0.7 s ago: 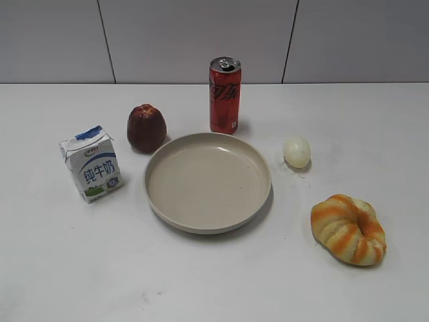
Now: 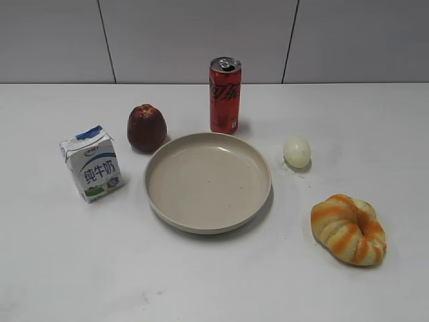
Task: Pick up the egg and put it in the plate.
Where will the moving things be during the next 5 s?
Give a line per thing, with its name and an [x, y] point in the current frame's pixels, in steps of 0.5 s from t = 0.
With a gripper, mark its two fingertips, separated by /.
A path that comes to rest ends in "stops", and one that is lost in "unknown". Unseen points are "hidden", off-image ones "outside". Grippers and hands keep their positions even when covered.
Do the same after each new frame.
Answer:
white egg: [297, 152] [297, 152] [297, 152] [297, 152] [297, 152] [298, 152] [300, 143] [277, 148] [247, 159] [223, 169] [222, 176]
robot's right gripper: outside outside outside [322, 78]/[365, 69] [288, 133]/[322, 125] [280, 152]/[312, 146] [284, 155]/[307, 150] [267, 94]/[293, 90] [214, 128]/[238, 117] [208, 180]/[230, 167] [207, 181]/[237, 164]

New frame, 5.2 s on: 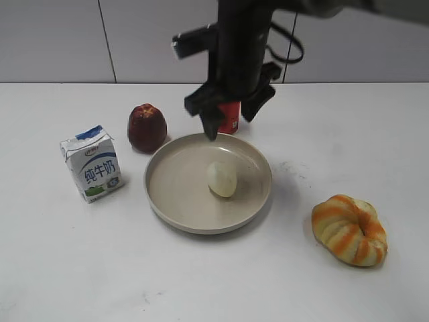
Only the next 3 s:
robot's right gripper: [210, 145]/[243, 129] [353, 36]/[396, 30] outside outside stops

